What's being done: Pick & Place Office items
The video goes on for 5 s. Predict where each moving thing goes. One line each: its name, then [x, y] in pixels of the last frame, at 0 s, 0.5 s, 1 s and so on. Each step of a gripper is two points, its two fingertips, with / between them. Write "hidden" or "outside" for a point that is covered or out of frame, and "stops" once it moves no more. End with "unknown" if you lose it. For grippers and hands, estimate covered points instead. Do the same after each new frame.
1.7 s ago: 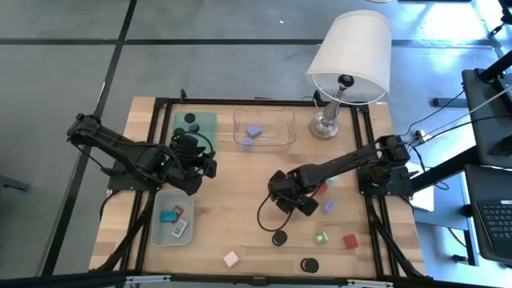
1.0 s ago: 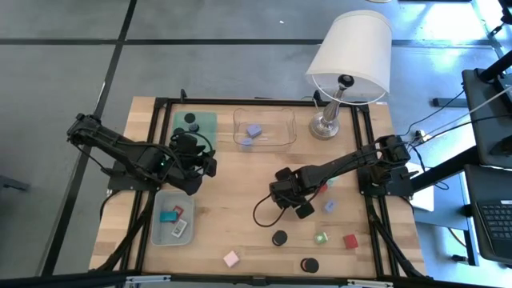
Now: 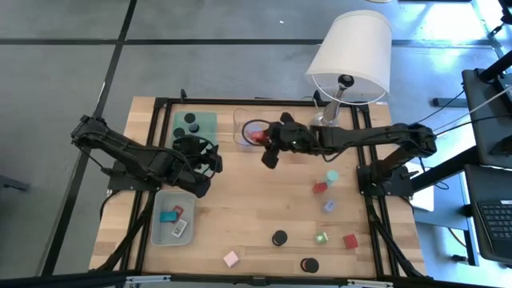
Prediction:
red block: [258, 137] [266, 129] hidden hidden hidden [276, 128] stops
robot's left gripper: [209, 143]/[218, 145] [208, 131]/[218, 135] [203, 121]/[214, 125] [201, 119]/[212, 123] [201, 119]/[211, 123] [201, 119]/[211, 123] [202, 118]/[211, 123] [214, 119]/[224, 123] [221, 124]/[231, 127] stops
robot's right gripper: [257, 139]/[260, 134] [262, 128]/[266, 125] [275, 125]/[279, 123] [277, 127]/[281, 125] [275, 127]/[281, 125] [271, 121]/[280, 116] [305, 138]/[311, 130] [328, 176]/[335, 170] [329, 181]/[340, 173] [324, 178]/[338, 170] [325, 177]/[333, 173]

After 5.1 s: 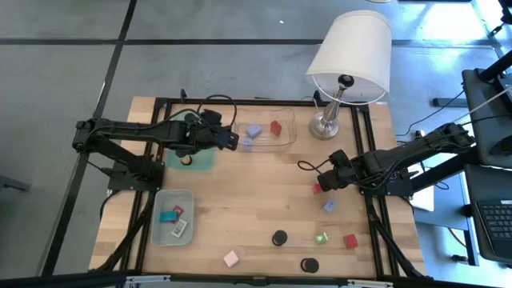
clear bottle with mint cap: hidden [312, 149] [298, 129] [292, 131] [286, 133] [283, 134] [283, 134] [272, 134] [236, 138] hidden hidden
robot's left gripper: [222, 124]/[231, 128] [247, 119]/[253, 129] [260, 118]/[267, 137] [272, 129]/[277, 150] [272, 123]/[278, 144] [274, 128]/[278, 143] [274, 129]/[278, 143] [269, 131]/[273, 143] [215, 135]/[223, 142] [191, 139]/[199, 144] [193, 138]/[201, 144]
robot's right gripper: [326, 177]/[333, 173] [313, 156]/[320, 153] [303, 129]/[307, 124] [293, 132]/[293, 126] [292, 134]/[292, 128] [291, 134]/[291, 127] [291, 137]/[291, 125] [311, 129]/[313, 116] [308, 134]/[314, 122] [303, 136]/[310, 123] [301, 136]/[309, 124]

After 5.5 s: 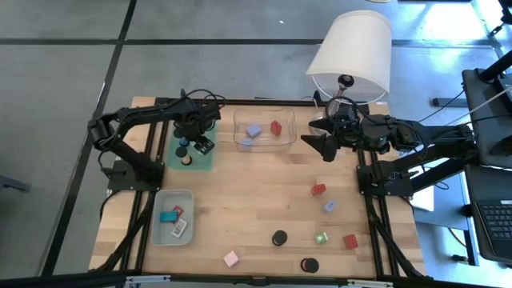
red block: [318, 190] [318, 190] [318, 190] [318, 190] [318, 190] [318, 190] [318, 190] [318, 190] [318, 190] [308, 182] [290, 168]
robot's left gripper: [193, 142]/[199, 148] [197, 137]/[204, 143] [199, 133]/[206, 140] [195, 135]/[202, 142] [194, 127]/[204, 137] [226, 128]/[234, 139] [251, 141]/[259, 151] [253, 150]/[263, 159] [253, 147]/[262, 156] [253, 143]/[262, 154] [251, 132]/[259, 144]
robot's right gripper: [301, 136]/[309, 124] [301, 136]/[309, 124] [301, 136]/[309, 124] [301, 136]/[309, 124] [301, 138]/[308, 126] [326, 188]/[327, 171] [330, 194]/[325, 173] [319, 199]/[314, 180] [319, 197]/[316, 180] [318, 195]/[318, 190] [291, 172]/[292, 166]

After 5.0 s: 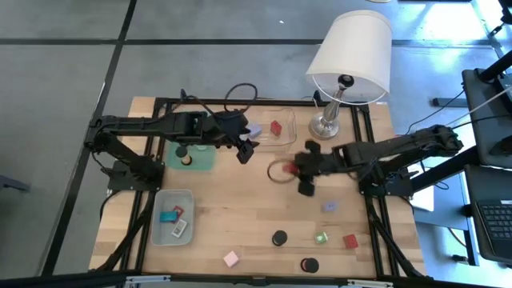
red block: [290, 168] [271, 129] [274, 127] hidden hidden hidden [275, 134] stops
robot's left gripper: [251, 132]/[259, 144] [232, 111]/[241, 124] [218, 110]/[227, 123] [216, 107]/[226, 121] [215, 108]/[224, 121] [215, 108]/[224, 122] [214, 104]/[223, 118] [213, 103]/[223, 116] [213, 102]/[222, 116] [217, 110]/[227, 122] [226, 122]/[237, 132]
robot's right gripper: [291, 172]/[292, 166] [270, 134]/[273, 130] [273, 129]/[277, 127] [272, 132]/[276, 131] [273, 135]/[278, 134] [275, 135]/[279, 133] [277, 137]/[281, 134] [276, 137]/[283, 134] [273, 134]/[279, 128] [305, 179]/[306, 170] [321, 204]/[317, 189]

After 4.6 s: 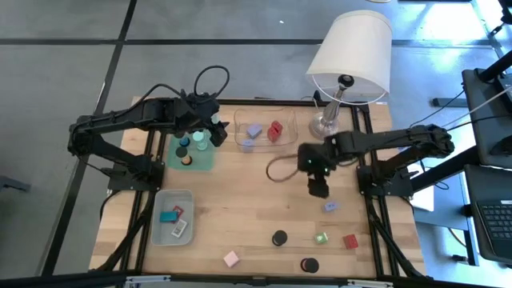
lavender block: [330, 206] hidden hidden hidden hidden hidden hidden hidden hidden hidden [283, 141]
robot's left gripper: [219, 111]/[228, 123] [229, 126]/[239, 137] [234, 136]/[244, 146] [234, 134]/[244, 144] [231, 125]/[241, 135] [225, 114]/[235, 125] [224, 113]/[233, 126] [221, 107]/[231, 119] [219, 103]/[229, 115] stops
robot's right gripper: [308, 187]/[308, 177] [324, 206]/[318, 191] [329, 213]/[324, 199] [329, 208]/[327, 203] [310, 177]/[310, 171] [279, 131]/[283, 128] [280, 135]/[285, 133] [285, 134]/[289, 132] [284, 136]/[289, 134] [281, 136]/[289, 132] [285, 137]/[291, 132]

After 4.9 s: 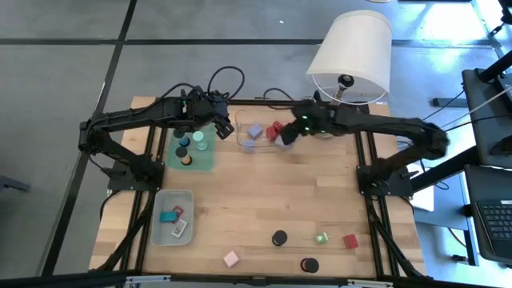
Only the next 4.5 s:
robot's right gripper: [282, 131]/[290, 126] [322, 184]/[326, 176] [336, 208]/[344, 199] [342, 224]/[356, 214] [345, 242]/[359, 234] [348, 238]/[361, 233] [353, 236]/[355, 235] [348, 239]/[352, 236] [347, 243]/[359, 236] [353, 248]/[365, 239]

